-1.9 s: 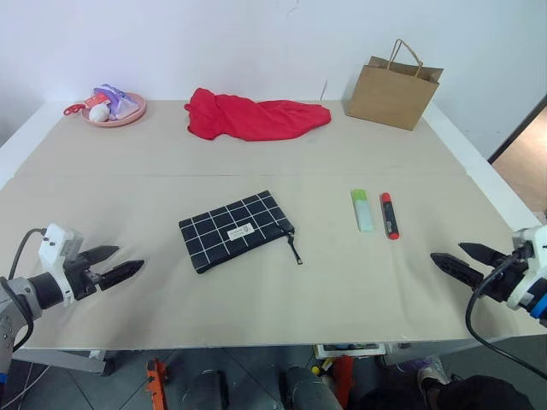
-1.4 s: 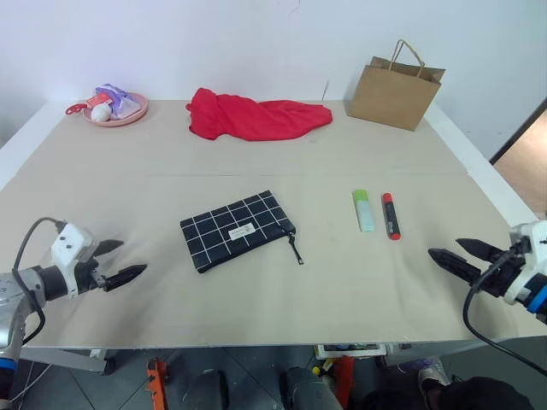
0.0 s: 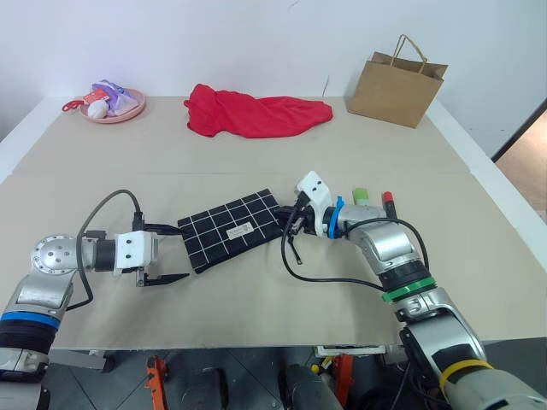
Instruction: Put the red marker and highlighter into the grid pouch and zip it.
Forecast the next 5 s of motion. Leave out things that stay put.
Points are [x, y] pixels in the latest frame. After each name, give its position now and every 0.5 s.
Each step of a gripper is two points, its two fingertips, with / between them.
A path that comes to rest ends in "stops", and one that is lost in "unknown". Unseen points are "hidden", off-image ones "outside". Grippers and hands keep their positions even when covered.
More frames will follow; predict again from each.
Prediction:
black grid zipper pouch: [237, 231] [237, 231] [238, 231] [243, 227] [243, 227] [244, 227] [243, 226] [243, 220] [246, 209] [249, 198] [252, 194]
left gripper: [187, 231]/[190, 274] [197, 231]/[197, 276] [211, 235]/[207, 277] [218, 226]/[213, 265] [214, 223]/[214, 259] [226, 225]/[225, 262] [228, 225]/[227, 255] [236, 235]/[236, 240] [244, 216]/[244, 221] [251, 197]/[252, 202] [256, 191]/[258, 196]
right gripper: [273, 217]/[276, 210] [271, 223]/[273, 219] [273, 225]/[276, 221] [277, 226]/[279, 222] [278, 226]/[281, 222] [279, 226]/[281, 222] [279, 226]/[281, 222] [280, 224]/[284, 220] [287, 214]/[296, 207] [293, 204]/[309, 195] [291, 195]/[309, 186]

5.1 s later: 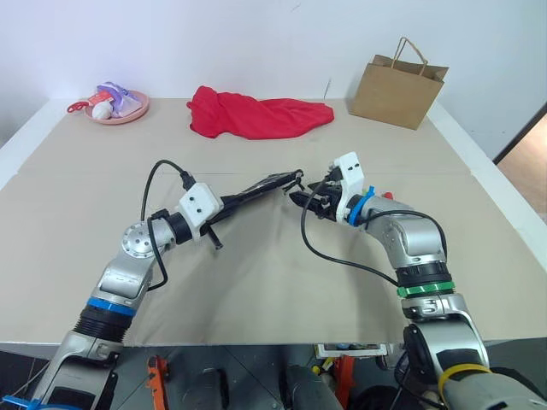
black grid zipper pouch: [253, 194] [256, 196] [257, 197] [260, 200] [265, 209] [261, 210] [258, 214] [259, 220] stops
red marker: [391, 216] [391, 216] [391, 216] [391, 216] [391, 216] [391, 216] [391, 216] [395, 218] [391, 217] [378, 167] [343, 230]
left gripper: [257, 191]/[259, 196] [260, 193]/[262, 198] [262, 194]/[263, 199] [263, 196]/[264, 202] [261, 201]/[263, 206] [248, 204]/[250, 210] [239, 211]/[241, 217] [240, 219]/[242, 225] stops
right gripper: [289, 194]/[307, 185] [283, 194]/[298, 185] [281, 196]/[285, 190] [262, 207]/[264, 202] [255, 229]/[259, 223] [334, 214]/[347, 209] [385, 220]/[403, 215] [379, 224]/[399, 220] [385, 225]/[394, 221] [379, 182]/[390, 170] [350, 241]/[354, 225]

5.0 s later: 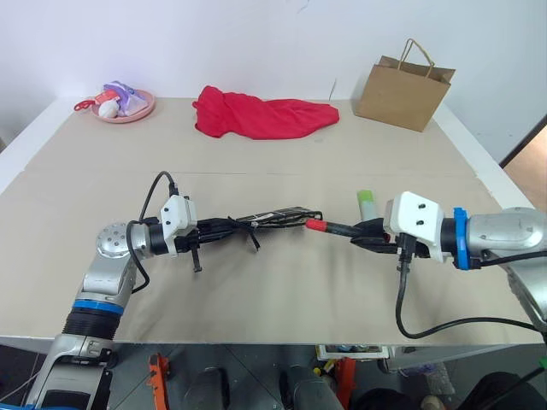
black grid zipper pouch: [261, 222] [264, 219] [265, 223] [266, 225] [264, 223] [263, 224] [265, 227] [266, 227] [267, 227] [266, 225] [258, 209]
red marker: [343, 230] [338, 223] [338, 220] [317, 229] [307, 228] [303, 226] [300, 223] [322, 234] [324, 232] [302, 231] hidden
left gripper: [242, 222]/[244, 228] [247, 223]/[249, 229] [249, 225]/[250, 231] [250, 228]/[251, 234] [249, 230]/[250, 236] [249, 231]/[250, 237] stops
right gripper: [350, 241]/[354, 225] [343, 233]/[346, 218] [344, 231]/[348, 214] [322, 237]/[325, 222] [313, 237]/[316, 222] [311, 236]/[314, 220] [305, 232]/[308, 217] [331, 244]/[334, 228] [333, 241]/[335, 226] [304, 237]/[306, 222] [275, 231]/[277, 217]

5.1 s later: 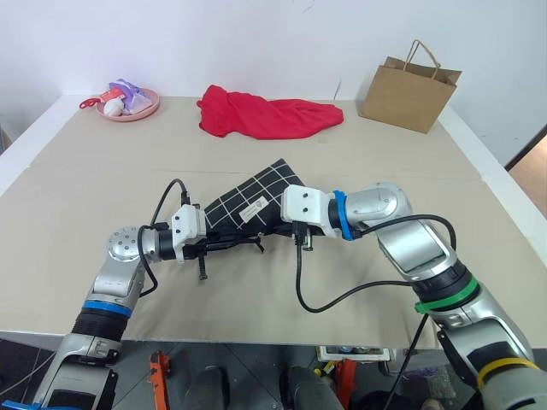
black grid zipper pouch: [256, 206] [264, 220] [269, 228] [267, 230] [265, 232] [267, 236] [271, 236] [269, 233] [266, 230] [267, 230] [270, 234]
green highlighter: hidden hidden [365, 211] [367, 212] [364, 204] [368, 187] [344, 248] hidden hidden [281, 225] [283, 230]
right gripper: [269, 230]/[271, 216] [290, 232]/[299, 187] [335, 219]/[354, 187] [353, 223]/[380, 215] [361, 216]/[377, 207] [367, 204]/[381, 186] [348, 261]/[351, 240] [319, 256]/[324, 230] [286, 250]/[292, 217] [288, 251]/[296, 213] [340, 271]/[350, 238]

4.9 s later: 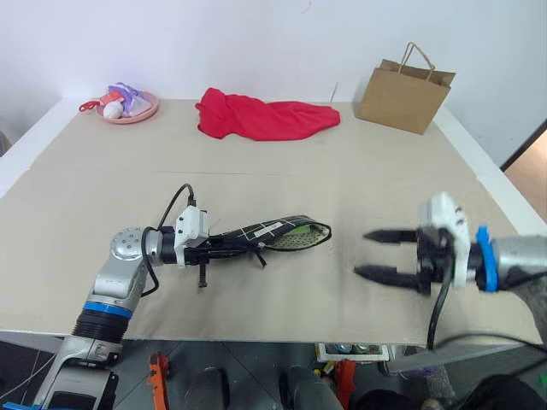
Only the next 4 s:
black grid zipper pouch: [270, 236] [272, 228] [273, 223] [275, 225] [278, 226] [281, 227] [293, 225] [301, 238] [300, 241]
left gripper: [253, 242]/[255, 248] [259, 235]/[261, 241] [262, 230]/[263, 236] [262, 230]/[264, 236] [264, 229]/[265, 235] [266, 229]/[267, 235] [277, 219]/[276, 231] [268, 215]/[268, 248] [183, 213]/[203, 226]
right gripper: [353, 270]/[362, 236] [287, 277]/[301, 249] [250, 261]/[264, 232] [256, 243]/[258, 237] [283, 253]/[288, 240] [313, 266]/[323, 243] [362, 270]/[380, 245] [403, 271]/[425, 244] [419, 249]/[442, 225]

